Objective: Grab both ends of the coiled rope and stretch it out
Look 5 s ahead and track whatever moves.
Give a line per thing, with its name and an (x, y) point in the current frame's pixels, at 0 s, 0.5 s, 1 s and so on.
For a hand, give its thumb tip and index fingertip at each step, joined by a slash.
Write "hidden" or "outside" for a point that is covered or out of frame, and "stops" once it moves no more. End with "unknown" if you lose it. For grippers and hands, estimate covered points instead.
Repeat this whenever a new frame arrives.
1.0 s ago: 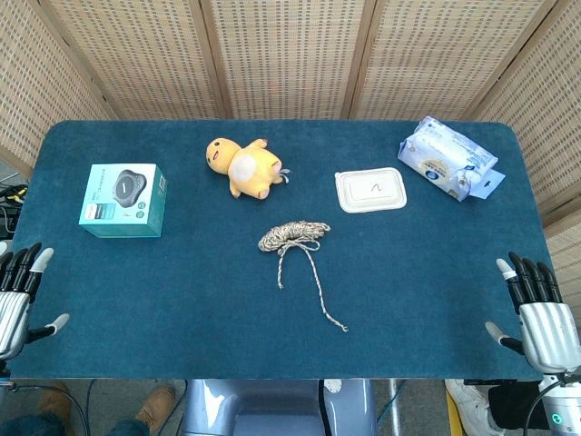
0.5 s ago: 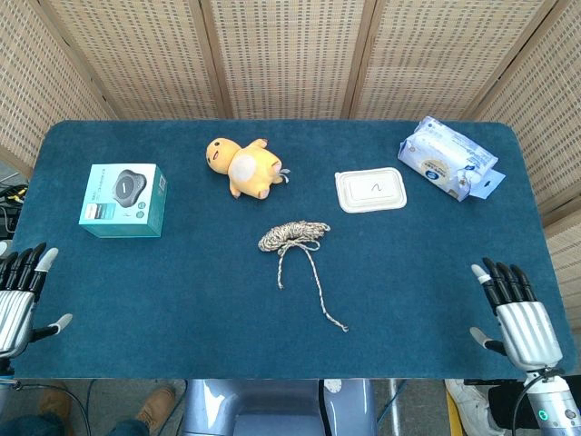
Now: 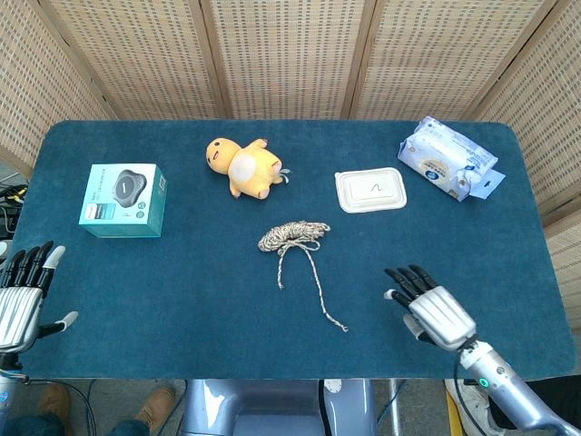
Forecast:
left robot hand: (76, 313)/(64, 247) (79, 313)/(67, 247) (79, 313)/(68, 248) (80, 313)/(69, 248) (80, 313)/(69, 248) (79, 313)/(69, 248) (79, 313)/(68, 248) (79, 313)/(69, 248) (82, 314)/(73, 249) (108, 301)/(108, 242) (166, 279)/(180, 236)
right robot hand: (405, 318)/(386, 295) (357, 329)/(340, 317) (338, 340)/(323, 330) (353, 327)/(342, 317) (366, 314)/(350, 292) (358, 314)/(348, 294) (353, 311)/(345, 297) (350, 308)/(344, 295) (354, 298)/(348, 286) (361, 292)/(356, 281) (364, 289)/(359, 278)

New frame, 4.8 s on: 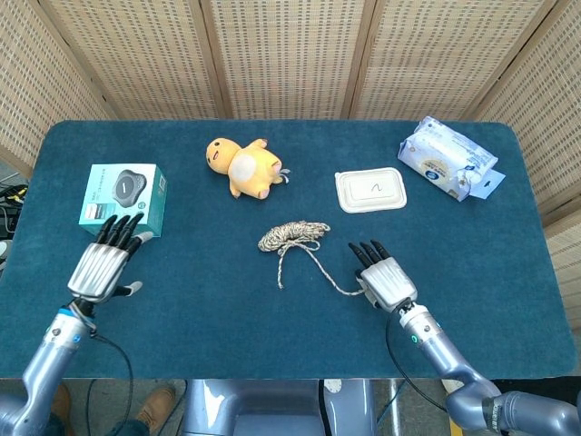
left robot hand: (141, 283)/(151, 234) (204, 272)/(224, 239) (246, 275)/(265, 257) (277, 278)/(293, 268) (289, 280)/(301, 271) (288, 283)/(299, 275) (288, 285)/(297, 277) (289, 284)/(296, 277) (284, 280)/(291, 274) (253, 264)/(259, 258) (195, 252)/(202, 242)
right robot hand: (364, 291)/(360, 280) (363, 287)/(358, 275) (361, 286)/(356, 275) (363, 283)/(358, 272) (366, 280)/(362, 269) (368, 279)/(363, 268) (368, 278)/(364, 268) (370, 278)/(365, 267) (372, 277)/(367, 266) (384, 272)/(380, 261) (409, 263)/(406, 252)

